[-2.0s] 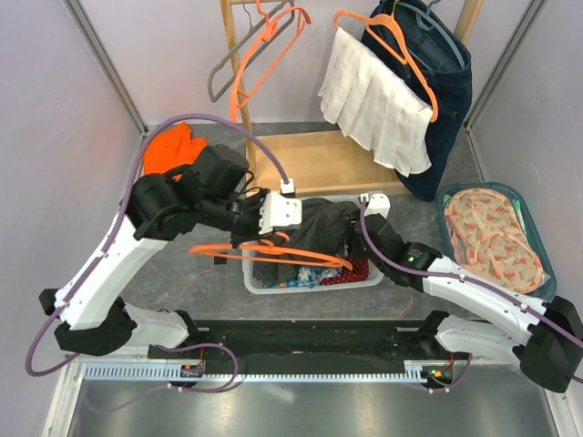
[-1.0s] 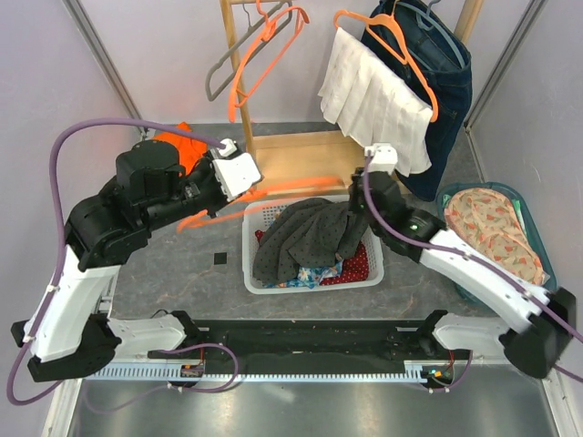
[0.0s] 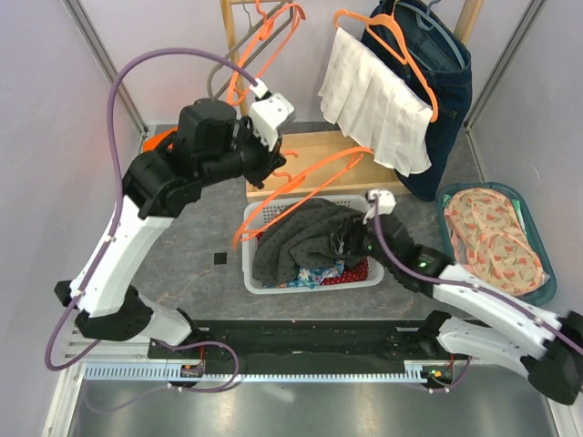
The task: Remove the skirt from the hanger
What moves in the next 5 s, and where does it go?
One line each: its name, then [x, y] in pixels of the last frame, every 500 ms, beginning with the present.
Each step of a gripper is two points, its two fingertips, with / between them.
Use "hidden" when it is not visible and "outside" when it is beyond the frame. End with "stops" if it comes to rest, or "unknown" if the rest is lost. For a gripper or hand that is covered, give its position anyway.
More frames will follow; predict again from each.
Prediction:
orange plastic hanger: [301, 193] [319, 174] [319, 160] [316, 151] [333, 140] [345, 133] [334, 99] [316, 79] [318, 65] [312, 57] [286, 59]
robot's left gripper: [284, 160]/[284, 160] [300, 137]/[300, 137] [296, 130]/[296, 130] [287, 124]/[287, 124] [286, 123]/[286, 123] [272, 115]/[303, 125] [237, 68]/[267, 101] [214, 70]/[252, 106] [214, 88]/[251, 123] [223, 102]/[256, 135] [224, 102]/[258, 135]
robot's right gripper: [332, 236]/[353, 235] [298, 196]/[329, 189] [253, 206]/[287, 194] [270, 207]/[298, 199] [308, 206]/[308, 206] [328, 210]/[328, 210] [312, 189]/[312, 189] [304, 118]/[304, 118] [315, 82]/[315, 82] [306, 77]/[306, 77] [279, 86]/[279, 86]

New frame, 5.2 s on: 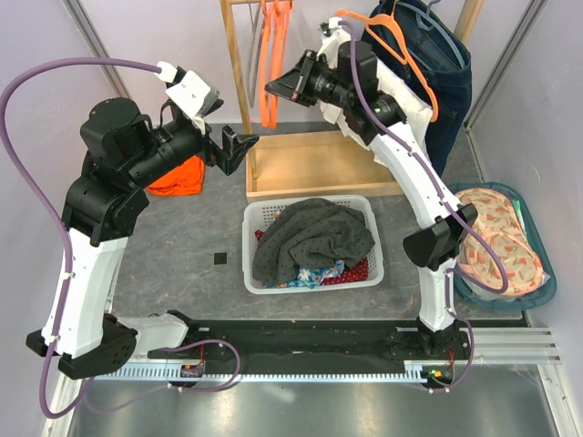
white pleated skirt: [375, 105] [375, 105] [375, 105] [373, 103] [362, 93] [354, 85] [350, 99] [353, 145] [351, 169] [352, 179] [295, 175]
orange hanger with metal hook: [387, 59] [387, 59] [387, 59] [386, 58] [377, 54] [377, 51] [377, 65] [378, 103] [382, 124] [378, 134] [382, 140]
orange plastic hanger: [267, 60] [267, 60] [274, 60] [278, 60] [279, 60] [279, 60] [278, 60] [272, 60] [262, 59] [257, 55] [263, 52]
robot's left gripper: [224, 102]/[258, 135] [226, 104]/[259, 136] [228, 105]/[260, 137] [229, 109]/[260, 142] [231, 112]/[262, 144] [234, 119]/[264, 149] [234, 123]/[263, 154] [262, 140]/[284, 167] [279, 131]/[300, 154] [308, 151]/[308, 151] [262, 89]/[262, 89]
robot's right gripper: [268, 89]/[268, 89] [271, 87]/[294, 90] [366, 70]/[399, 68] [383, 81]/[415, 76] [379, 60]/[405, 57] [374, 64]/[374, 64] [383, 60]/[383, 60] [392, 124]/[392, 124] [403, 154]/[403, 154] [398, 159]/[398, 159] [399, 152]/[399, 152]

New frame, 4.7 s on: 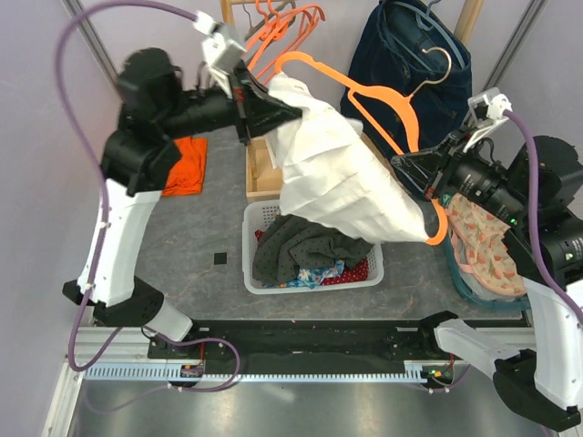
orange plastic hanger: [278, 50] [276, 53] [273, 55] [276, 59] stops
white pleated skirt: [342, 168] [249, 182] [316, 193] [314, 240] [307, 230] [305, 233] [296, 244] stops
orange hanger with metal hook: [372, 135] [392, 146] [398, 133] [397, 119] [383, 102] [365, 87] [349, 70] [336, 52] [329, 52] [334, 58] [332, 61]
robot's left gripper: [301, 112]/[301, 112] [255, 98]/[255, 98] [309, 147]/[309, 147] [286, 249]/[286, 249] [262, 239]/[264, 258] [271, 221]/[277, 254] [282, 211]/[288, 253] [267, 230]/[274, 267] [263, 228]/[272, 264] [265, 221]/[276, 257] [268, 216]/[279, 251]
robot's right gripper: [396, 156]/[396, 156] [403, 156]/[403, 156] [410, 145]/[410, 145] [409, 131]/[409, 131] [397, 111]/[397, 111] [374, 100]/[374, 100] [359, 80]/[359, 80] [345, 61]/[345, 61] [338, 65]/[338, 65] [324, 83]/[350, 78] [361, 119]/[398, 111]

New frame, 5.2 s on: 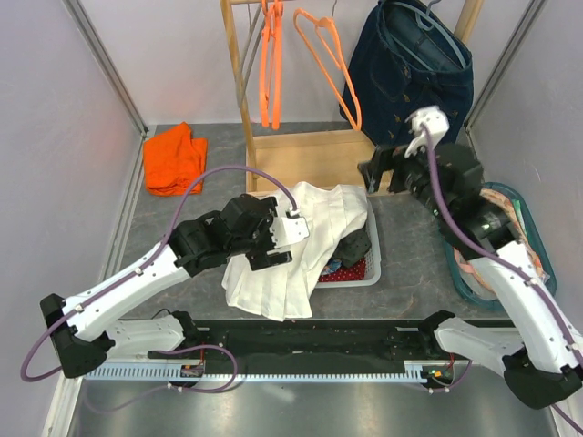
white pleated skirt: [293, 248] [294, 246] [301, 230] [331, 211] [316, 239] [308, 249] stops
denim skirt: [412, 96] [412, 96] [412, 96] [412, 96] [412, 96] [412, 96] [412, 96] [412, 96] [412, 96] [412, 96] [391, 83]
blue-grey hanger: [428, 35] [428, 35] [428, 35] [428, 35] [428, 35] [428, 35] [428, 35] [428, 35] [428, 35] [428, 35] [412, 31]
robot's left gripper: [264, 217]/[274, 252] [254, 210]/[266, 241] [275, 188]/[275, 188] [282, 211]/[282, 211] [265, 234]/[265, 234] [261, 215]/[272, 244] [269, 225]/[279, 255] [263, 236]/[274, 265] [265, 190]/[283, 224] [263, 171]/[282, 209] [267, 169]/[286, 205]
robot's right gripper: [359, 164]/[393, 155] [329, 216]/[352, 212] [352, 186]/[352, 186] [359, 185]/[359, 185] [334, 224]/[334, 224] [326, 255]/[326, 255] [325, 251]/[326, 251] [333, 211]/[366, 207] [421, 58]/[467, 68] [429, 31]/[465, 35] [410, 49]/[423, 49]

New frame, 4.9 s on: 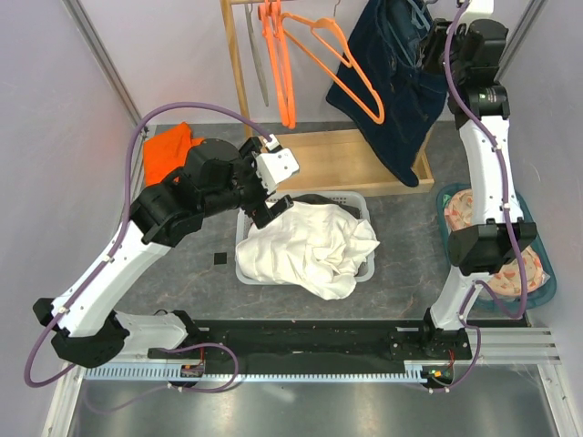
orange plastic hanger: [284, 62] [284, 62] [282, 62] [284, 62] [282, 56] [281, 51] [278, 51] [274, 53] stops
orange hanger with metal hook: [334, 61] [335, 61] [338, 60] [334, 61] [323, 59] [327, 48] [314, 52] [332, 53] [319, 59] [324, 60] [330, 63]
denim skirt: [394, 84] [380, 80] [395, 77] [420, 133] [370, 170] [341, 191] [336, 193] [335, 194] [334, 193] [325, 201] [308, 197]
blue-grey hanger: [414, 32] [402, 29] [420, 27] [435, 79] [388, 133] [360, 162] [356, 165] [355, 166] [352, 162] [351, 171] [366, 179]
orange plastic hanger: [275, 60] [276, 60] [273, 60] [275, 60] [268, 56] [266, 51] [263, 51] [261, 53] stops
robot's left gripper: [267, 169]/[286, 205] [263, 171]/[283, 206] [259, 171]/[279, 207] [258, 164]/[280, 201] [263, 134]/[287, 176] [255, 84]/[288, 124] [285, 92]/[311, 129] [302, 125]/[303, 127] [304, 122]/[304, 122] [334, 138]/[334, 138] [269, 110]/[269, 110]
robot's right gripper: [416, 46]/[431, 46] [406, 46]/[408, 46] [427, 32]/[430, 32] [437, 102]/[440, 102] [399, 172]/[401, 170] [382, 185]/[384, 183] [376, 188]/[377, 186] [374, 186]/[375, 184] [372, 184]/[373, 182] [348, 176]/[349, 174] [391, 191]/[392, 188]

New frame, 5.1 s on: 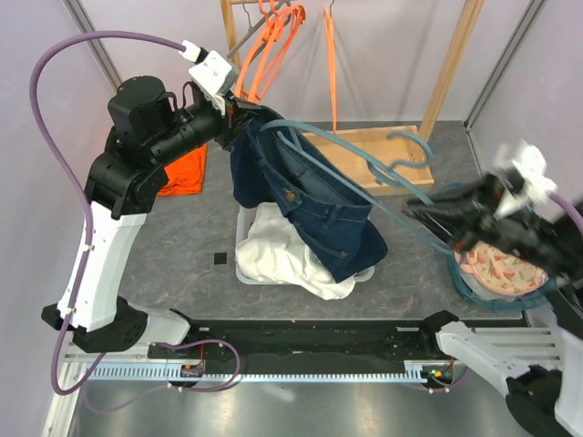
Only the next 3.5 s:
white pleated skirt: [308, 248] [308, 248] [308, 248] [308, 250] [309, 256] [309, 261] stops
denim skirt: [305, 196] [308, 219] [318, 235] [322, 236] [320, 239] [318, 243] stops
blue-grey hanger: [369, 180] [399, 142] [406, 90] [405, 65] [397, 58] [390, 51] [393, 47] [401, 46]
robot's left gripper: [260, 108]/[260, 108] [299, 152]/[299, 152] [314, 143]/[314, 143] [274, 227]/[274, 227] [266, 221]/[274, 245] [274, 213]/[285, 243] [273, 157]/[293, 192] [227, 141]/[255, 171]
robot's right gripper: [403, 201]/[405, 198] [423, 154]/[425, 153] [410, 93]/[413, 93] [402, 74]/[404, 75] [397, 46]/[400, 46] [390, 47]/[393, 47] [375, 67]/[407, 71] [412, 117]/[448, 121]

